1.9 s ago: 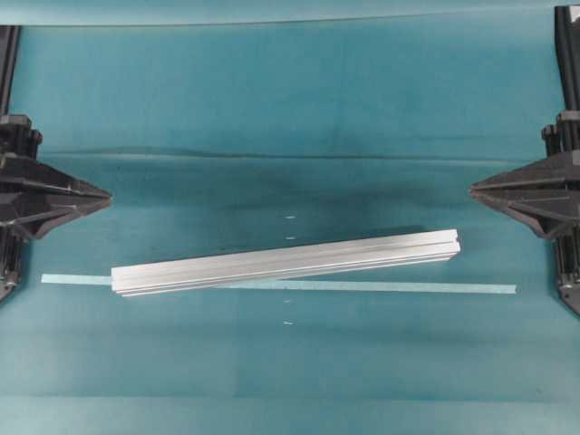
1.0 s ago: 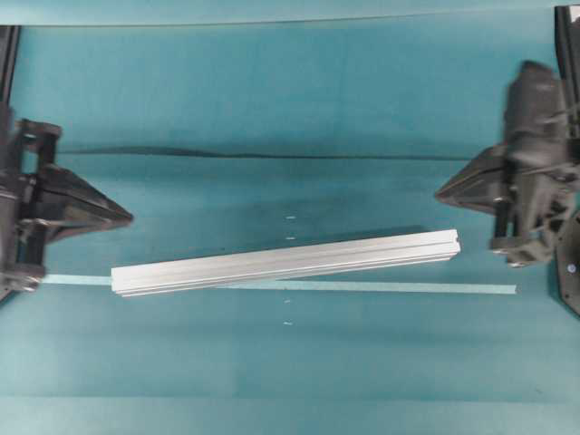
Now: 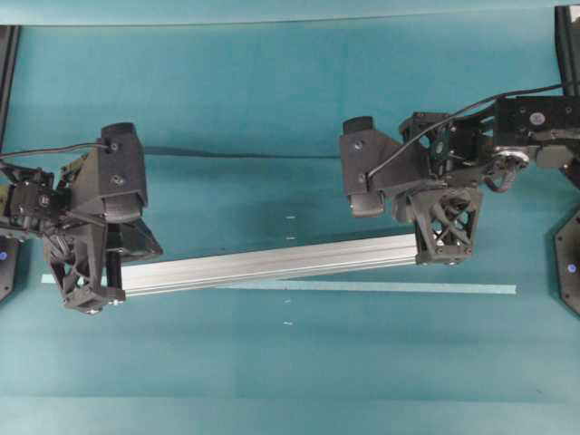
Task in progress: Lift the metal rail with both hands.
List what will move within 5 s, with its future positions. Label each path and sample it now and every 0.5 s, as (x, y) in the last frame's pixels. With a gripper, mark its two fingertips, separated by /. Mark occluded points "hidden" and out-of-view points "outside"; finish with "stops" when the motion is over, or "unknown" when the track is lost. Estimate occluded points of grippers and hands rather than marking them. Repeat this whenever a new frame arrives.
silver metal rail: (286, 262) (286, 262) (286, 262) (286, 262) (286, 262) (286, 262) (286, 262) (286, 259) (285, 239) (285, 208) (285, 175)
robot's left gripper: (169, 250)/(169, 252) (166, 224)/(172, 289) (181, 237)/(187, 298) (191, 245)/(197, 304) (195, 251)/(201, 307) (199, 264)/(202, 294) (202, 270)/(203, 291) (200, 270)/(202, 290) (183, 247)/(185, 270) (163, 215)/(165, 240) (152, 170)/(155, 199)
robot's right gripper: (393, 222)/(392, 213) (395, 252)/(384, 190) (391, 265)/(378, 206) (384, 279)/(371, 222) (386, 284)/(374, 229) (386, 275)/(378, 238) (386, 269)/(381, 246) (386, 268)/(381, 246) (398, 243)/(393, 218) (409, 218)/(405, 190) (433, 188)/(432, 156)

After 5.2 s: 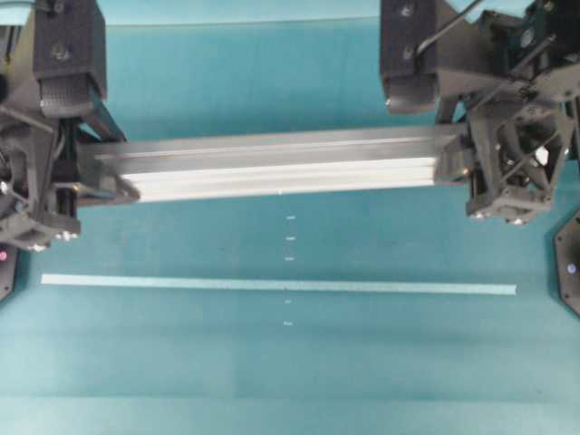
silver metal rail: (285, 163) (289, 162) (293, 191) (288, 214) (288, 233) (291, 246) (290, 258) (290, 264) stops
robot's left gripper: (141, 160)/(144, 190) (138, 152)/(142, 183) (156, 182)/(159, 209) (175, 202)/(179, 225) (193, 221)/(196, 242) (194, 230)/(196, 250) (195, 241)/(197, 262) (196, 245)/(197, 266) (195, 248)/(197, 269) stops
robot's right gripper: (437, 178)/(436, 145) (441, 180)/(442, 147) (416, 208)/(418, 179) (397, 236)/(399, 211) (389, 259)/(391, 236) (386, 272)/(388, 249) (386, 285)/(388, 263) stops

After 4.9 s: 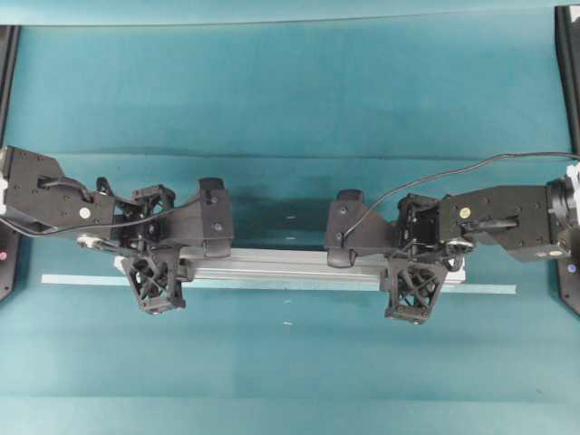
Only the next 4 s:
robot's left gripper: (197, 251)/(199, 271) (196, 254)/(198, 275) (197, 255)/(199, 275) (200, 255)/(202, 276) (200, 242)/(207, 294) (204, 240)/(209, 292) (192, 220)/(193, 279) (163, 203)/(161, 267) (133, 168)/(127, 239)
robot's right gripper: (384, 288)/(386, 266) (382, 283)/(384, 260) (383, 281)/(384, 259) (381, 281)/(383, 259) (374, 296)/(379, 241) (371, 288)/(376, 231) (378, 255)/(386, 193) (409, 231)/(414, 163) (455, 211)/(456, 137)

